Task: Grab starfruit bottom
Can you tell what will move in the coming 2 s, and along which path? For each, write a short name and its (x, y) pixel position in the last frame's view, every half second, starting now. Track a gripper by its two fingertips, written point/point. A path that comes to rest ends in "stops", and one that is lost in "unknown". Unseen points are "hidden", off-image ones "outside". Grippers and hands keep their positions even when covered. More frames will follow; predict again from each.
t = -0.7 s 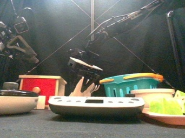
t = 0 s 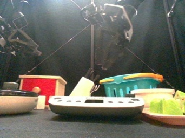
green starfruit piece: (166, 107) (166, 107) (166, 107) (165, 107) (162, 107)
left gripper: (38, 46)/(40, 54) (38, 51)/(40, 58) (38, 53)/(40, 61) stops
right gripper: (104, 69)/(98, 65) (140, 80)/(136, 78) (161, 97)/(154, 94) (168, 109)/(159, 102) (168, 114)/(161, 106)

